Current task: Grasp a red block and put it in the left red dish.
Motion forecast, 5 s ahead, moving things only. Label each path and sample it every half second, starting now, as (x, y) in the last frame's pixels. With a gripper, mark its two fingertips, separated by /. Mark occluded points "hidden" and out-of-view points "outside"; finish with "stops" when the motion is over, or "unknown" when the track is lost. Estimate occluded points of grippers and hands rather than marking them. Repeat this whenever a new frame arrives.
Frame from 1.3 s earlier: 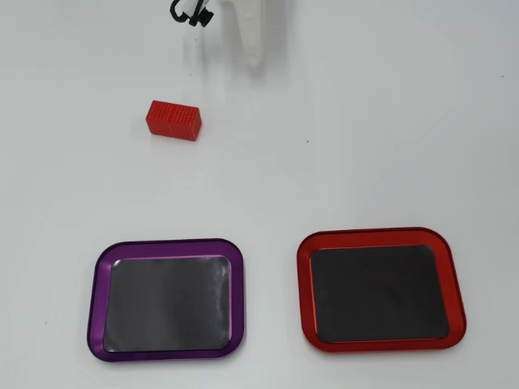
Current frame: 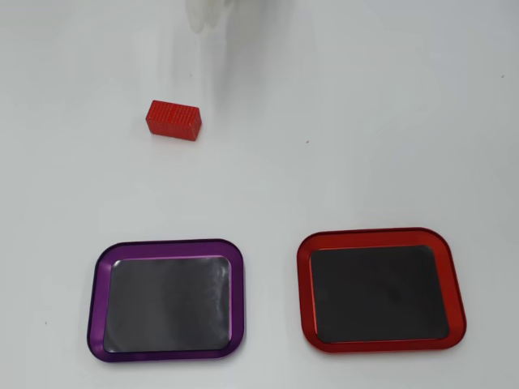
red block: (174, 121) (174, 121) (174, 121) (181, 112) (221, 71) (261, 29) (311, 91) (365, 177) (399, 238) (406, 275) (410, 310)
gripper: (216, 25)/(212, 34) (190, 31)/(174, 71) (192, 60)/(178, 103) (192, 79)/(180, 115) (180, 87)/(178, 94) (251, 44)/(252, 44) (318, 86)/(321, 85) (367, 180)/(372, 183) (389, 236)/(395, 239) (379, 231)/(388, 238) (381, 195)/(402, 213)

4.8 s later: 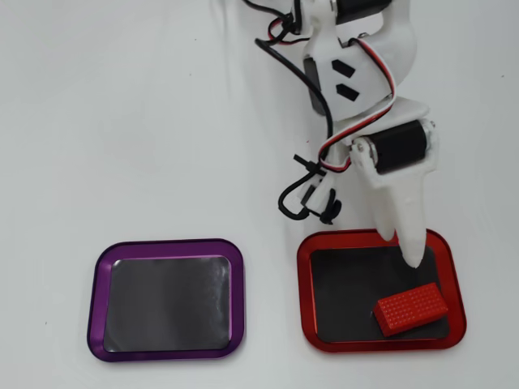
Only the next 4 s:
gripper: (380, 222)/(396, 236) (369, 96)/(395, 110) outside (249, 32)/(249, 37) (249, 55)/(249, 71) (249, 50)/(249, 50) stops

